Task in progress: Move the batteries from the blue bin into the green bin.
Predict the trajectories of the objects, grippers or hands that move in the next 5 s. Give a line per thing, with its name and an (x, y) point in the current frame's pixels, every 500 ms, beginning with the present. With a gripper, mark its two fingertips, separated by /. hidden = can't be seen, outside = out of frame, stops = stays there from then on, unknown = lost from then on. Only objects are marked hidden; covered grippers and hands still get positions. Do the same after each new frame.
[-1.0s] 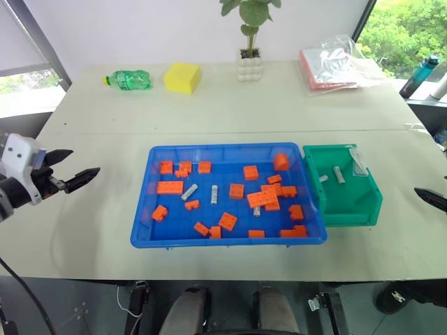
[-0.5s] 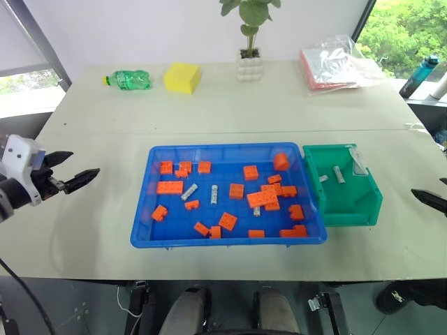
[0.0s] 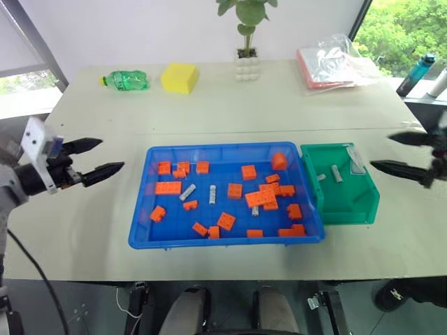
grey battery: (187, 192) (187, 192) (182, 193) (183, 193) (184, 193) (302, 130) (330, 188) (350, 200) hidden (349, 200) (350, 200)
grey battery: (212, 194) (212, 194) (208, 195) (207, 196) (205, 196) (217, 193) (216, 193) (214, 193) (214, 193) (214, 193) (232, 184)
left gripper: (103, 141)/(125, 163) (142, 157)/(154, 189) (145, 179)/(154, 216) (144, 170)/(156, 205) (145, 161)/(158, 195) (168, 167)/(182, 199) (175, 154)/(186, 186) (171, 157)/(185, 189) (164, 161)/(178, 193) (165, 158)/(179, 191) (169, 158)/(181, 192)
right gripper: (387, 137)/(369, 163) (218, 140)/(223, 174) (182, 165)/(189, 195) (184, 177)/(187, 197) (189, 186)/(189, 195) (312, 131)/(305, 139) (351, 147)/(332, 165) (241, 148)/(230, 171) (219, 179)/(209, 200) (217, 177)/(211, 202) (234, 174)/(227, 193)

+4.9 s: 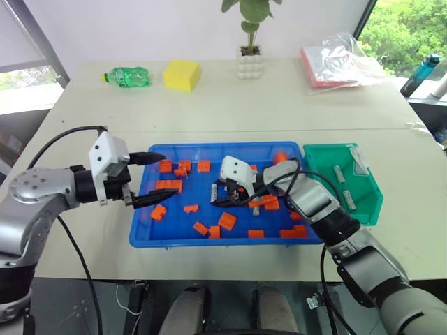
grey battery: (214, 193) (303, 147) (329, 183) (336, 197) (336, 196) (335, 196) hidden (337, 197) (338, 197) stops
grey battery: (256, 207) (261, 207) (259, 207) (257, 206) (257, 206) (257, 206) (259, 206) (259, 206) (258, 206) (272, 192) (337, 162)
long orange brick: (262, 198) (266, 199) (264, 198) (260, 197) (252, 194) (244, 192) (218, 196) (209, 198) stops
left gripper: (166, 156)/(179, 190) (183, 165)/(192, 200) (201, 163)/(209, 199) (209, 163)/(214, 199) (206, 165)/(212, 202) (204, 168)/(210, 205) (203, 170)/(209, 208) (203, 174)/(208, 211) (203, 171)/(209, 209) (202, 170)/(209, 207) (192, 171)/(197, 207)
right gripper: (214, 183)/(210, 203) (310, 139)/(295, 154) (320, 126)/(302, 151) (282, 131)/(274, 161) (263, 152)/(259, 176) (244, 173)/(244, 191) (231, 171)/(232, 196) (249, 186)/(252, 215) (257, 191)/(260, 220) (274, 182)/(272, 203) (351, 149)/(337, 170)

